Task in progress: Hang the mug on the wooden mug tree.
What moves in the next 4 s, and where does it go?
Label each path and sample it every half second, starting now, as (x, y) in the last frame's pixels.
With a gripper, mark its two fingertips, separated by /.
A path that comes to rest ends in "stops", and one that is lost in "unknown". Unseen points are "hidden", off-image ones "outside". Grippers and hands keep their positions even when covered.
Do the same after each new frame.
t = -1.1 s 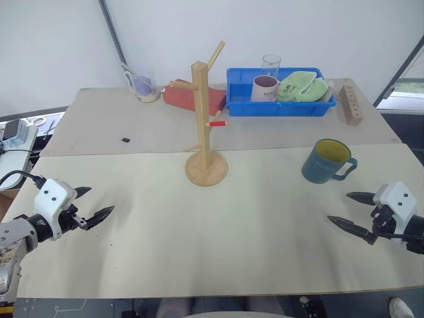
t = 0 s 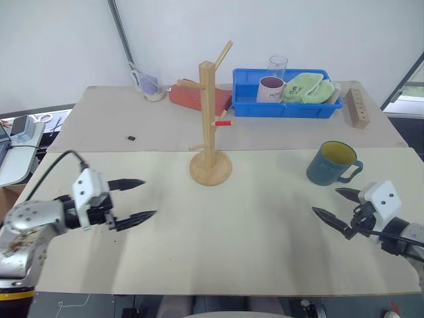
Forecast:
teal mug with yellow interior: (333, 164) (330, 163) (327, 162) (325, 161) (318, 163) (269, 164) (241, 151) (228, 148) (216, 147)
left gripper: (146, 182)/(157, 211) (193, 179)/(199, 214) (225, 179)/(227, 216) (240, 178)/(241, 216) (219, 170)/(223, 206) (177, 165)/(189, 196) (175, 162)/(188, 191) (180, 152)/(194, 181) (179, 144)/(195, 173)
right gripper: (312, 207)/(335, 189) (322, 194)/(343, 186) (330, 180)/(346, 180) (335, 171)/(347, 173) (331, 167)/(335, 165) (279, 143)/(280, 139) (240, 123)/(241, 119) (223, 120)/(224, 116) (227, 124)/(226, 98)

